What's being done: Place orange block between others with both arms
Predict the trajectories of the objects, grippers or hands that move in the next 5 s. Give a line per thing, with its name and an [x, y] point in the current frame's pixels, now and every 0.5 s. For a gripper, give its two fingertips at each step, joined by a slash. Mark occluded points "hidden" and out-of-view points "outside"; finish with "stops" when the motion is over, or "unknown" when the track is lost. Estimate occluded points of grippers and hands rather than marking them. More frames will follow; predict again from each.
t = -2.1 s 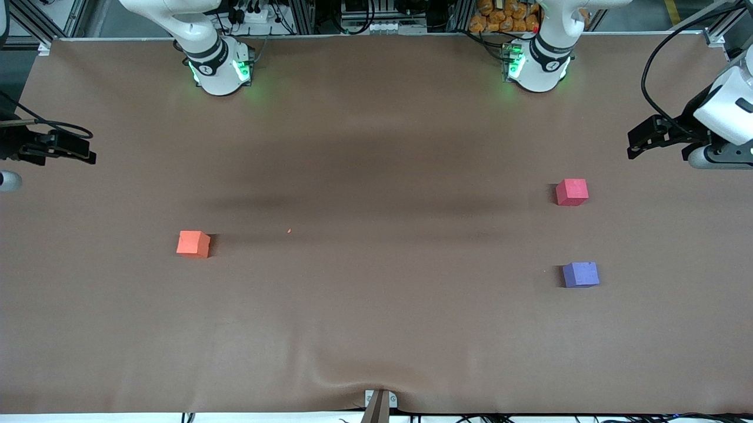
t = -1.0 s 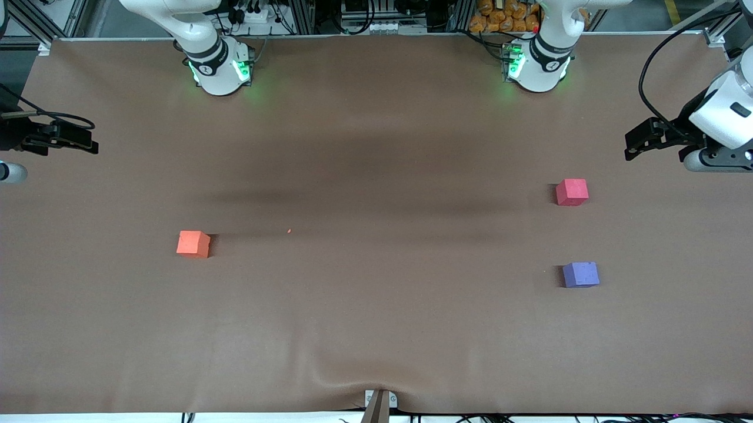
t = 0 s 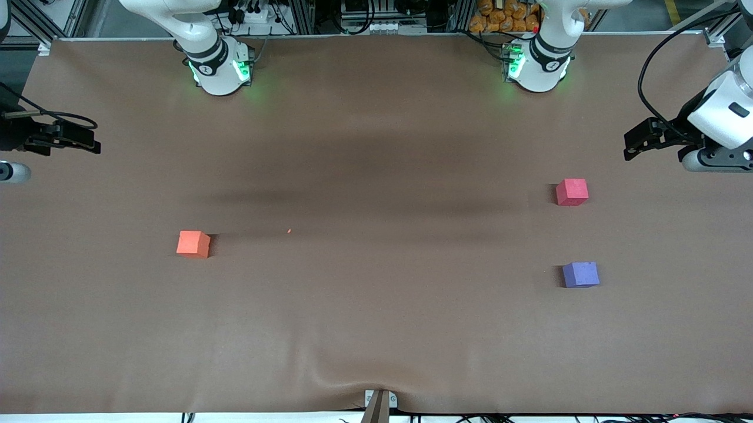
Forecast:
orange block: [194, 244] [194, 244] [194, 244] [194, 244] [194, 244] [194, 244] [194, 244] [193, 244] [208, 248] [250, 253] [311, 239]
robot's left gripper: [628, 156]/[678, 156] [628, 156]/[678, 156] [627, 156]/[677, 156] [627, 157]/[677, 157] [626, 158]/[675, 158] [622, 163]/[670, 163] [623, 167]/[672, 167] stops
robot's right gripper: [52, 151]/[98, 149] [61, 157]/[106, 155] [105, 202]/[145, 200] [141, 238]/[176, 236] [163, 249]/[195, 247] [170, 252]/[201, 252] [173, 250]/[203, 250] [180, 249]/[199, 249] [184, 260]/[201, 259] [233, 264]/[250, 261] [299, 244]/[316, 241]

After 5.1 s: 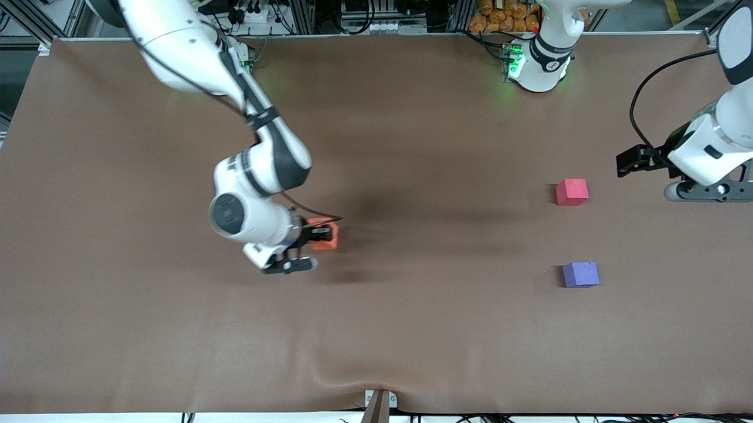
orange block: [324, 235] [361, 218] [377, 210] [381, 210] [383, 211] [384, 211] [384, 211] hidden hidden hidden hidden
robot's left gripper: [621, 173]/[668, 172] [583, 187]/[628, 186] [565, 201]/[607, 200] [539, 221]/[579, 221] [512, 240]/[550, 237] [448, 252]/[482, 240] [395, 233]/[424, 217] [378, 216]/[407, 204] [374, 215]/[403, 204] stops
robot's right gripper: [313, 240]/[329, 237] [352, 223]/[369, 222] [368, 214]/[384, 213] [364, 213]/[389, 212] [345, 226]/[374, 226] [242, 209]/[278, 210] [124, 159]/[166, 160] [51, 154]/[98, 155] [37, 154]/[87, 155] [51, 156]/[101, 155] [52, 155]/[102, 156]

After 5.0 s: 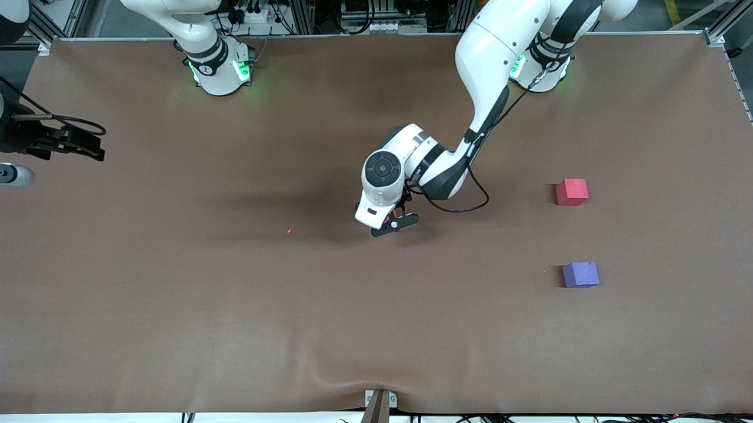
orange block: hidden hidden hidden hidden [529, 252] [568, 236] [582, 231] [578, 233] stops
robot's left gripper: [370, 212]/[398, 202] [374, 213]/[400, 203] [381, 217]/[397, 210] [461, 260]/[478, 252] [524, 248]/[542, 242] [568, 232]/[586, 229] [572, 223]/[590, 221] [573, 230]/[590, 228] [569, 230]/[586, 229] [564, 235]/[592, 233] [579, 231]/[617, 230]
robot's right gripper: [52, 155]/[101, 156] [53, 153]/[102, 154] [53, 152]/[102, 153] [55, 152]/[104, 153] [56, 152]/[104, 153] [56, 152]/[104, 153] [44, 147]/[90, 150] stops

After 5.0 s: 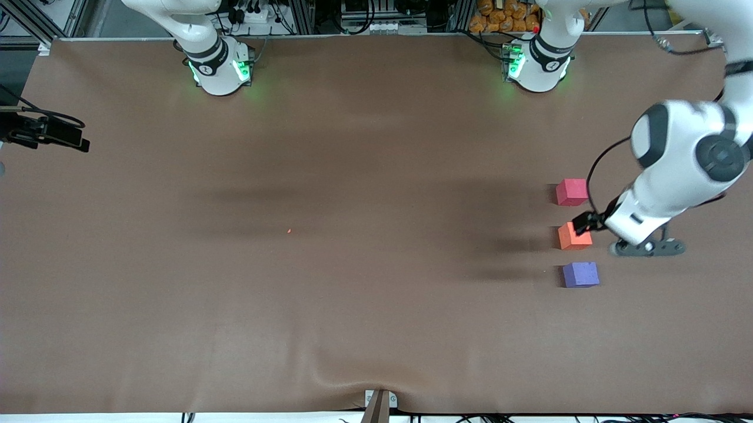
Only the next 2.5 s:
robot's left gripper: [581, 229]/[619, 228] [599, 173]/[647, 173] [597, 162]/[646, 163] [599, 156]/[649, 158] [604, 154]/[655, 152] [610, 151]/[661, 156]

